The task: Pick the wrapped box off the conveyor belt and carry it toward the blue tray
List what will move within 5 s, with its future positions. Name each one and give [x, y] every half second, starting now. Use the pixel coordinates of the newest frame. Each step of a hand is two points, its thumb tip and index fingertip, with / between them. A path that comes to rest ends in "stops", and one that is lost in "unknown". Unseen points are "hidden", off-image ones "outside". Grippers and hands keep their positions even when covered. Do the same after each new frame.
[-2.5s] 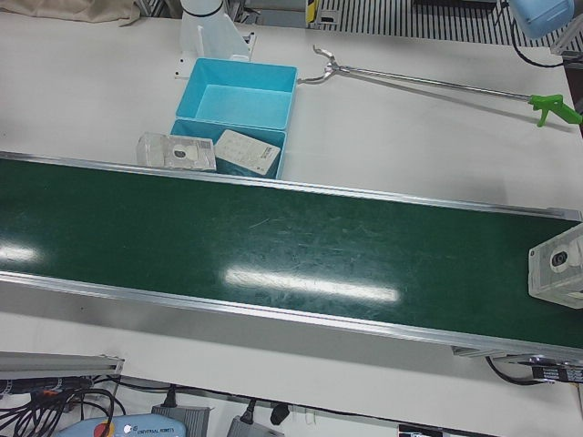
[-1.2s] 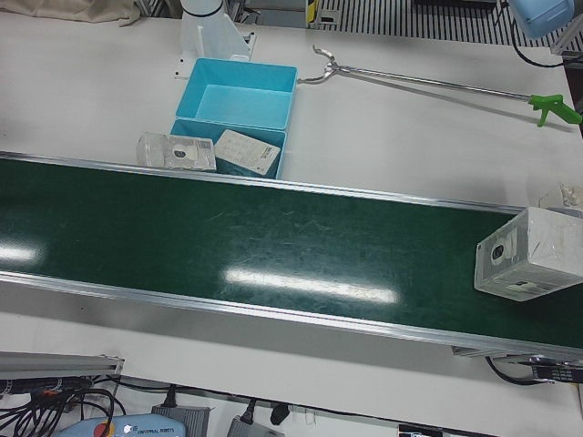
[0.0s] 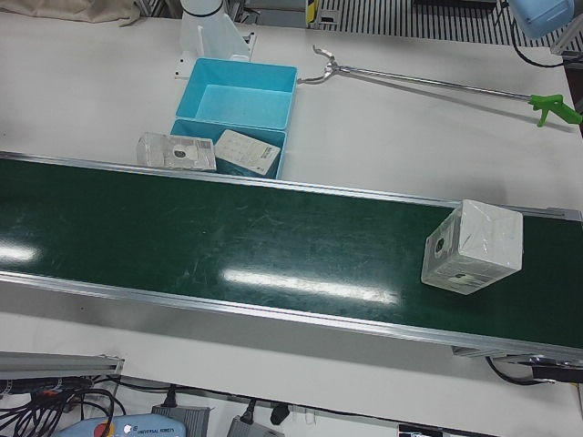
tall plastic-wrapped white box: [472, 247] [449, 244] [422, 241] [399, 239] [388, 238] [360, 234] [330, 231] [307, 228] [285, 225] [264, 223] [243, 220]

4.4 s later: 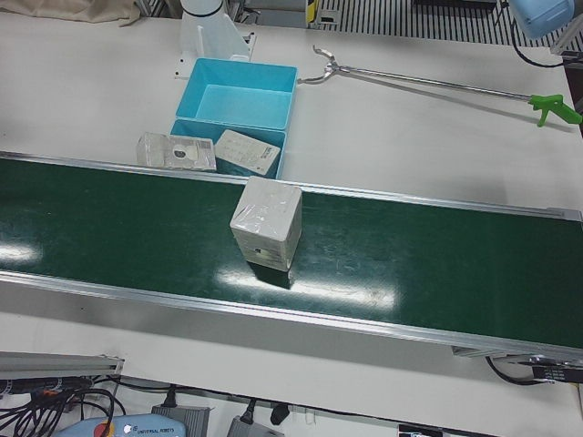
tall plastic-wrapped white box: [267, 223] [246, 221] [225, 219] [202, 216] [179, 213] [156, 210] [135, 208] [114, 206] [95, 203] [78, 201] [61, 199]

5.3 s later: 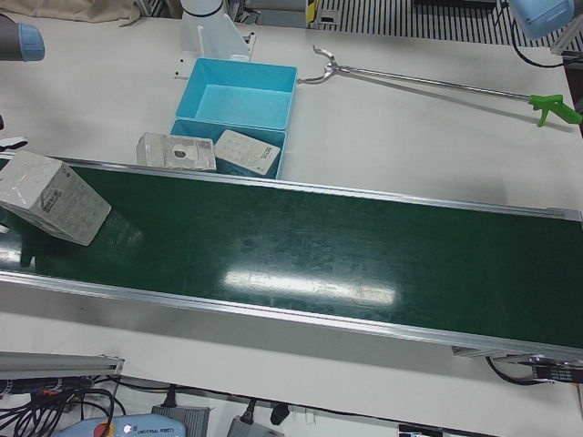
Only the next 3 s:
tall plastic-wrapped white box: [49, 198] [30, 195] [36, 162] [49, 122] [63, 82] [116, 94] [182, 121]
white and black robot hand: [26, 142]/[7, 229] [18, 154]/[16, 226] [27, 128]/[30, 194] [40, 92]/[45, 155] [53, 56]/[60, 115] [109, 58]/[103, 118] [176, 71]/[155, 132]

